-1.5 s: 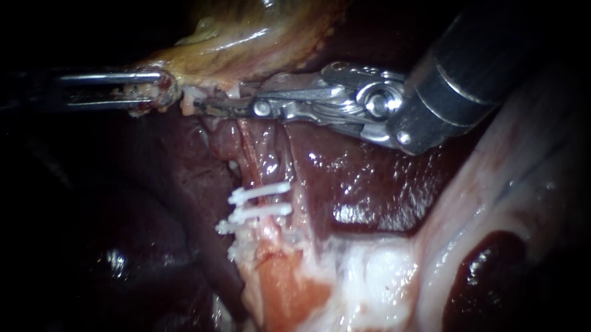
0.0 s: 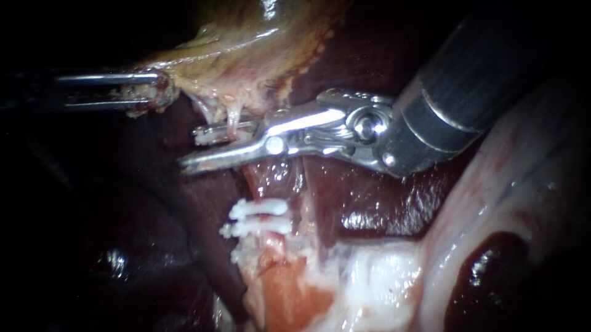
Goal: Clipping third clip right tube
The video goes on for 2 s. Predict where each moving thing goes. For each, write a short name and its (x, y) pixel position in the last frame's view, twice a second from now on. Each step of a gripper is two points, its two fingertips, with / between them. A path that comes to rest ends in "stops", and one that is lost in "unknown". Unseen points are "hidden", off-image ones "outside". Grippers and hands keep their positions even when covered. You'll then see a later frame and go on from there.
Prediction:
right gripper: (195, 134)/(181, 169) (192, 139)/(186, 169) (189, 122)/(184, 149) (188, 131)/(187, 153) (186, 136)/(187, 150)

